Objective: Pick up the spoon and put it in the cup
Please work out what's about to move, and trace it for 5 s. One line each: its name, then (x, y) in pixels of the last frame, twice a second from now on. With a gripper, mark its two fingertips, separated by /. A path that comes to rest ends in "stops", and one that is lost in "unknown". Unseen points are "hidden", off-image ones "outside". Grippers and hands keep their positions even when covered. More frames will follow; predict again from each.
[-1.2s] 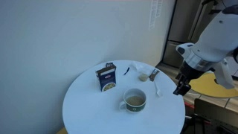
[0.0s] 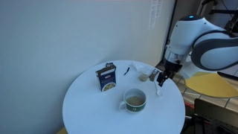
white plastic spoon: (158, 90) (158, 90) (158, 90) (158, 90) (155, 89) (155, 83) (152, 76) (146, 76) (141, 80) (139, 88) (137, 92)
gripper: (170, 79)/(160, 85) (163, 84)/(151, 86) (163, 88)/(150, 88) (161, 89)/(150, 89) (156, 89)/(152, 89) (154, 84)/(152, 84) (152, 71)/(150, 71) (143, 71)/(141, 71) (140, 79)/(138, 80) (138, 85)/(136, 87) (139, 86)/(134, 90)

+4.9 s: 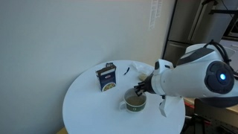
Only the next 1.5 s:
white plastic spoon: (138, 91) (136, 94) (134, 96) (133, 98)
gripper: (138, 85)/(135, 88) (142, 85)/(133, 93) (145, 81)/(134, 90) (156, 72)/(147, 80)

